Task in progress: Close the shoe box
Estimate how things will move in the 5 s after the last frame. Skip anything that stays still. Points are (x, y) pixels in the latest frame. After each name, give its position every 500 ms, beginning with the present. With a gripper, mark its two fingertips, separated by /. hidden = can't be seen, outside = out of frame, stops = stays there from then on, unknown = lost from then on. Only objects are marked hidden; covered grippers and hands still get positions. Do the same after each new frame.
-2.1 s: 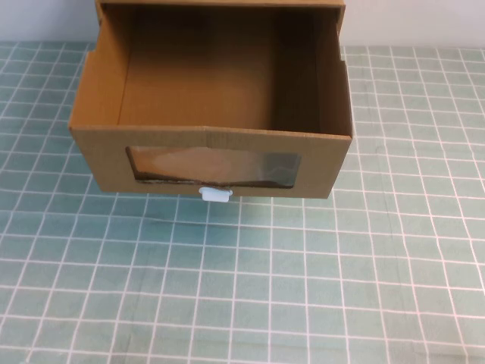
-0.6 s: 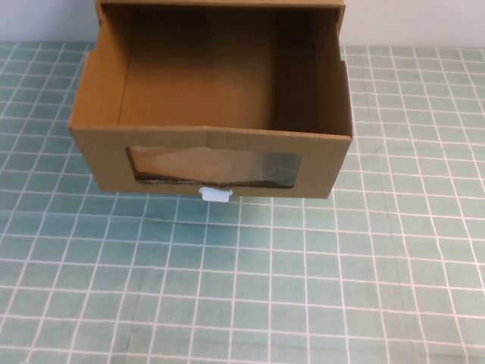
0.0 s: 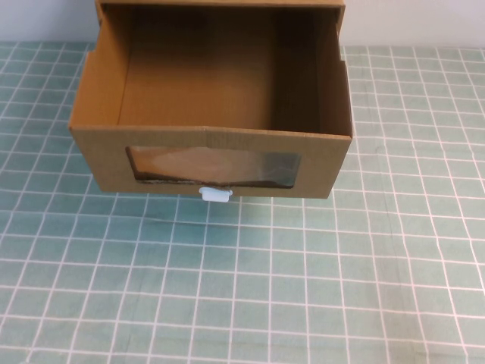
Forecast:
brown cardboard shoe box drawer: (213, 100) (213, 100) (213, 100) (213, 100) (213, 100) (213, 100) (213, 100) (214, 97) (216, 88) (218, 79) (220, 72)
right gripper: outside outside outside outside outside outside (304, 97)/(303, 83) (228, 136)/(227, 123) (223, 131)/(223, 119) (217, 126)/(219, 116) (212, 117)/(215, 108)

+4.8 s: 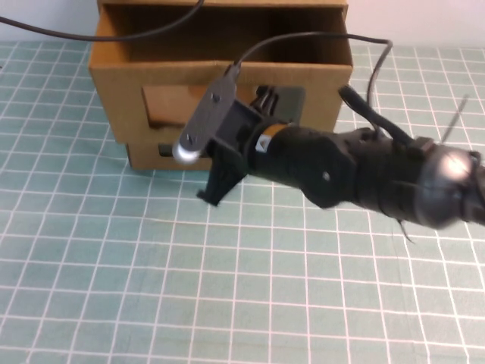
brown cardboard shoe box drawer: (220, 74) (220, 68) (220, 64) (220, 64) (220, 64) (220, 64) (220, 64) (221, 63) (229, 58) (228, 57) (226, 52)
right gripper: (214, 123)/(217, 114) (209, 108)/(212, 99) (204, 97)/(207, 88) (202, 105)/(204, 96) (225, 88)/(228, 78) (238, 70)/(243, 61) (209, 103)/(213, 94) (208, 119)/(212, 110) (219, 88)/(224, 80) (211, 80)/(215, 72) (206, 52)/(211, 42)

